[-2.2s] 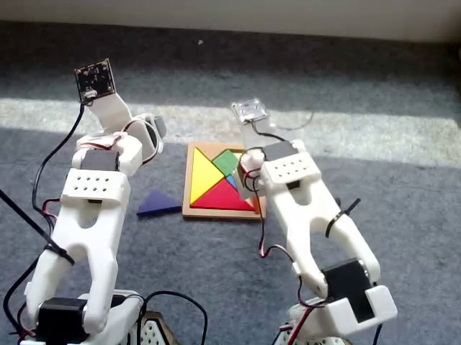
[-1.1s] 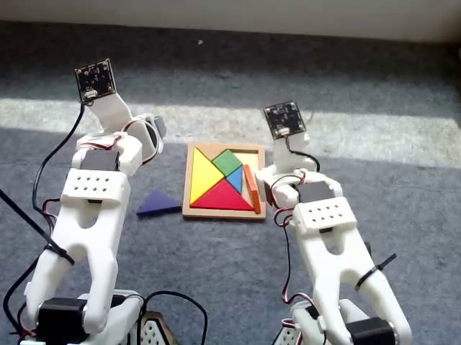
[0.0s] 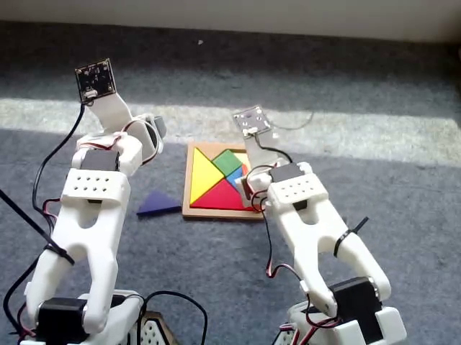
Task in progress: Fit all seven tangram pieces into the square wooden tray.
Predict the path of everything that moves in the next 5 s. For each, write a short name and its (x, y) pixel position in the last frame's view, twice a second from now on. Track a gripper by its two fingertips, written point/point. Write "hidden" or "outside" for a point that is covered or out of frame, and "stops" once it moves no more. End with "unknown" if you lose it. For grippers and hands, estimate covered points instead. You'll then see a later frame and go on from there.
left gripper: (137, 132)/(160, 119) (137, 132)/(160, 119) (137, 132)/(160, 119) (137, 132)/(160, 119) (137, 132)/(160, 119) (137, 132)/(160, 119) (139, 140)/(161, 135) (141, 154)/(162, 163) (143, 178)/(154, 200) (151, 185)/(160, 214) (155, 188)/(163, 218)
right gripper: (248, 188)/(254, 185) (248, 187)/(255, 184) (249, 186)/(255, 183) (249, 186)/(256, 183) (250, 191)/(256, 188) (250, 195)/(256, 192) (264, 184)/(271, 181) (288, 164)/(294, 163) (297, 171)/(303, 170) (299, 171)/(306, 171) (300, 171)/(307, 171)

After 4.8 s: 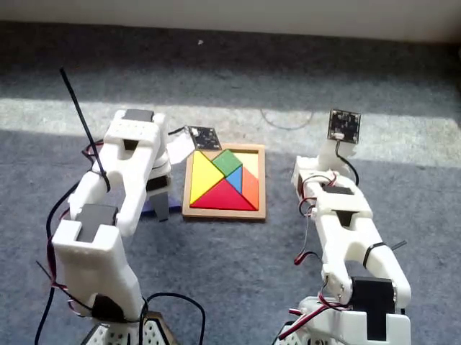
purple triangle tangram piece: (158, 204) (157, 206) (156, 203) (156, 203) (156, 203) (156, 202) (155, 200) (154, 196) (156, 190) hidden hidden
left gripper: (155, 188)/(164, 219) (156, 188)/(162, 216) (156, 190)/(161, 211) (155, 178)/(161, 193) (152, 180)/(160, 201) (151, 183)/(161, 208) (152, 187)/(161, 210) (152, 184)/(159, 204) (160, 173)/(167, 192) (190, 146)/(200, 163) (217, 155)/(229, 171)
right gripper: (300, 171)/(307, 171) (300, 171)/(307, 171) (300, 171)/(307, 171) (300, 171)/(307, 171) (300, 171)/(307, 171) (300, 171)/(307, 171) (300, 171)/(307, 171) (300, 171)/(307, 171) (302, 171)/(308, 171) (310, 170)/(316, 170) (316, 167)/(322, 167)

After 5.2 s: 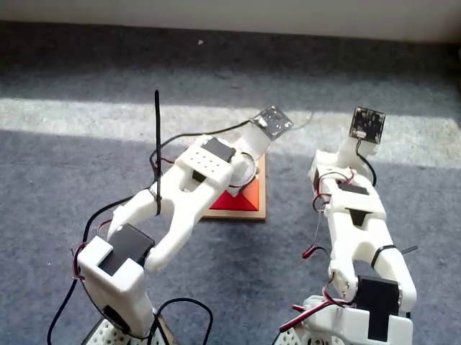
purple triangle tangram piece: hidden hidden (231, 168) (231, 168) (231, 168) (237, 171) (237, 171) (237, 171) (238, 170) (243, 167) (246, 162)
left gripper: (225, 161)/(237, 177) (222, 158)/(243, 181) (212, 157)/(230, 170) (204, 152)/(215, 159) (212, 158)/(219, 162) (225, 156)/(230, 160) (221, 158)/(228, 162) (220, 166)/(226, 170) (219, 171)/(226, 175) (225, 165)/(230, 169) (227, 159)/(233, 163)

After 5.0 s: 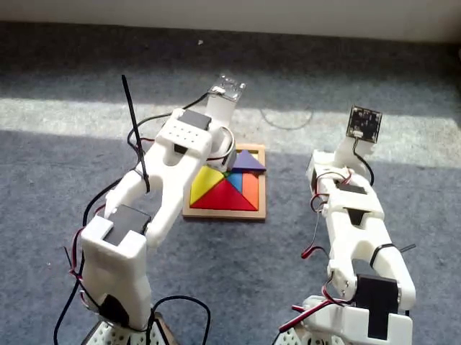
left gripper: (227, 159)/(233, 163) (230, 154)/(236, 157) (231, 149)/(237, 153) (231, 147)/(237, 151) (232, 151)/(238, 155) (232, 151)/(238, 155) (238, 150)/(243, 153) (236, 155)/(242, 159) (212, 154)/(219, 158) (192, 151)/(199, 154) (173, 139)/(178, 140)
right gripper: (315, 165)/(321, 166) (315, 165)/(321, 166) (315, 165)/(321, 166) (315, 165)/(321, 166) (315, 165)/(321, 166) (315, 165)/(321, 166) (315, 165)/(321, 166) (315, 165)/(321, 166) (313, 165)/(319, 166) (313, 160)/(319, 160) (311, 150)/(316, 150)

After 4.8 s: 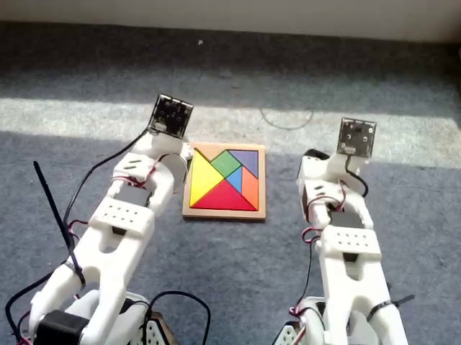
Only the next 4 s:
left gripper: (181, 145)/(188, 147) (160, 129)/(164, 129) (143, 128)/(147, 128) (129, 154)/(134, 154) (127, 195)/(133, 195) (131, 234)/(137, 235) (132, 247)/(138, 247) stops
right gripper: (310, 151)/(315, 151) (313, 149)/(317, 149) (325, 141)/(329, 141) (320, 158)/(324, 158) (308, 200)/(313, 200) (300, 238)/(305, 237) (298, 247)/(304, 247) stops

